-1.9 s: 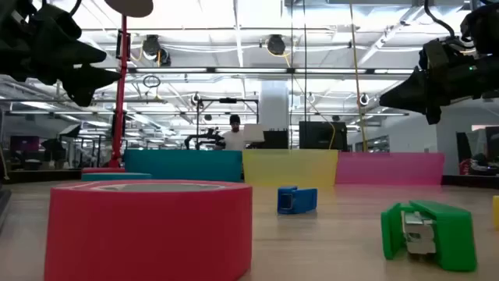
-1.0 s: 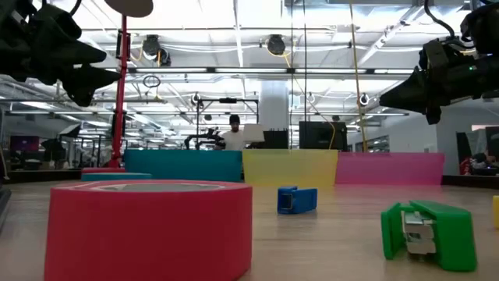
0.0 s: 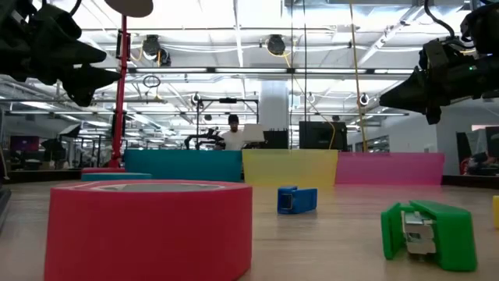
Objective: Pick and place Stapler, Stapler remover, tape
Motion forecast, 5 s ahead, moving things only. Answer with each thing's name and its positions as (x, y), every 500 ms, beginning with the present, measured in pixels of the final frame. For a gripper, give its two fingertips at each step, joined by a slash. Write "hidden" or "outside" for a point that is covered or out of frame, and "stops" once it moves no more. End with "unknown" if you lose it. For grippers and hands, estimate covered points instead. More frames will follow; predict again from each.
robot's left gripper: (121, 76)/(107, 57) (121, 76)/(107, 57) (121, 76)/(107, 57) (125, 39)/(112, 10) (136, 8)/outside outside outside outside/(32, 13) outside (60, 64)/(2, 29) (32, 81)/outside
robot's right gripper: (380, 107)/(381, 110) (376, 90)/(377, 94) stops

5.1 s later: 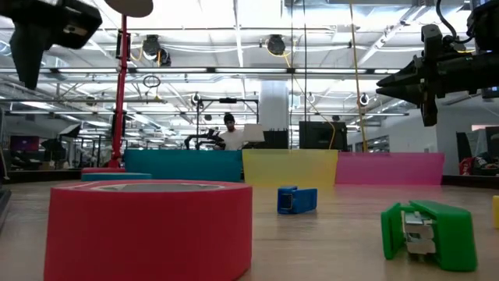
black stapler: (2, 208) (2, 208) (9, 194) (61, 122) (180, 47) (242, 32) (249, 45) (246, 50) (242, 55) stops
robot's left gripper: (36, 89)/outside (29, 158)/outside (14, 187)/outside (22, 129)/outside (169, 15)/(155, 5) (224, 63)/(222, 63) (211, 75)/(211, 74) stops
robot's right gripper: (376, 87)/(376, 91) (376, 87)/(376, 91) (376, 87)/(376, 91) (376, 66)/(375, 72) (370, 31)/(368, 37) outside (295, 10)/(293, 16) (278, 7)/(273, 22) (264, 27)/(261, 41) (251, 28)/(249, 41) (250, 32)/(249, 41)

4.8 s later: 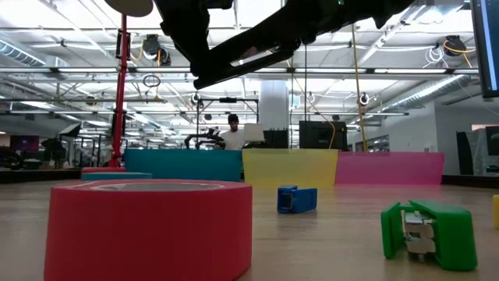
black stapler: (242, 56) (241, 56) (257, 65) (316, 93) (356, 122) (364, 140) (364, 147) (365, 155) hidden hidden hidden
robot's left gripper: (212, 77)/(213, 75) (212, 77)/(213, 75) (209, 80)/(217, 73) (189, 85)/(201, 69) (197, 71)/(208, 46) (212, 51)/(225, 14) (219, 45)/(233, 6) (217, 43)/(232, 1) (225, 37)/outside stops
robot's right gripper: (251, 31)/(249, 42) (250, 33)/(249, 40) (255, 46)/(256, 51) (324, 76)/(328, 74) (352, 122)/(355, 119) (359, 133)/(361, 132) (351, 145)/(352, 144) (354, 153)/(355, 151) (356, 154)/(360, 151) (367, 163)/(372, 160) (359, 142)/(366, 139)

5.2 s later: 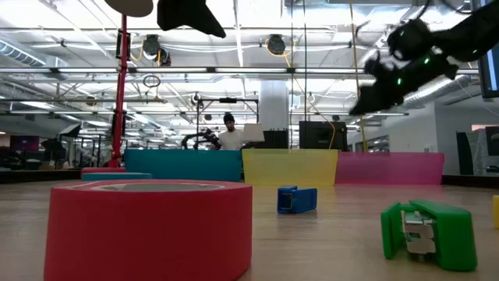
robot's left gripper: (224, 36)/outside (128, 48)/outside (26, 42)/outside outside outside outside outside outside outside outside (37, 78)/(37, 63)
robot's right gripper: (348, 114)/(355, 114) (345, 57)/(345, 59) (348, 58)/(348, 58) (348, 58)/(348, 58) (348, 60)/(348, 60) (348, 60)/(348, 60) (348, 60)/(348, 60) (348, 60)/(348, 60) (348, 60)/(348, 60) (346, 50)/(346, 51) (328, 2)/(328, 4)

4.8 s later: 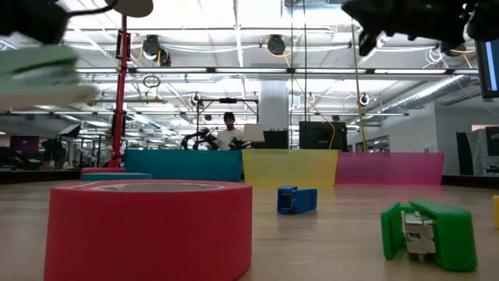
pale green stapler: (37, 80) (135, 27) (183, 20) (199, 30) (200, 29) (213, 32) (226, 34) (236, 37) (237, 37) (243, 55) (249, 73)
robot's left gripper: outside (104, 55)/(105, 40) (151, 48)/(151, 35) (165, 55)/(166, 42) (167, 55)/(168, 43) (183, 59)/(184, 47) (198, 68)/(201, 56) (209, 64)/(213, 51) (210, 64)/(213, 51) (208, 66)/(212, 50) (188, 78)/(201, 42)
robot's right gripper: (340, 7)/(340, 7) outside/(305, 3) outside outside/(237, 11) outside/(228, 18) outside/(228, 16) outside/(233, 27) (241, 3)/(235, 28) (240, 9)/(237, 21) (241, 12)/(238, 24) (248, 45)/(247, 54)

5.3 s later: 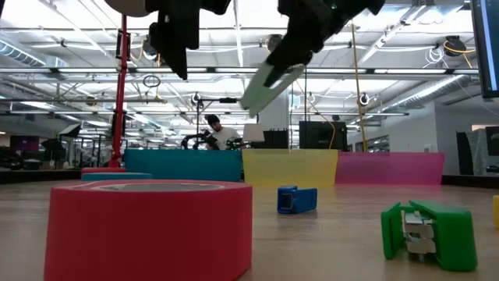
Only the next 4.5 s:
pale green stapler: (272, 83) (315, 100) (349, 132) (351, 145) (349, 156) hidden hidden hidden hidden hidden
robot's left gripper: (185, 79)/(195, 53) (184, 77)/(196, 57) (187, 76)/(202, 55) (193, 74)/(211, 50) (194, 73)/(213, 49) (195, 73)/(212, 49) (197, 73)/(213, 49) (197, 73)/(213, 49) (198, 73)/(213, 49) (194, 69)/(206, 42)
robot's right gripper: (269, 62)/(270, 66) (328, 87)/(330, 87) (345, 121)/(348, 119) (343, 140)/(346, 139) (340, 155)/(343, 154) (356, 169)/(359, 167) (358, 170)/(362, 166) (357, 169)/(362, 165) (351, 143)/(359, 140) (354, 98)/(358, 104)

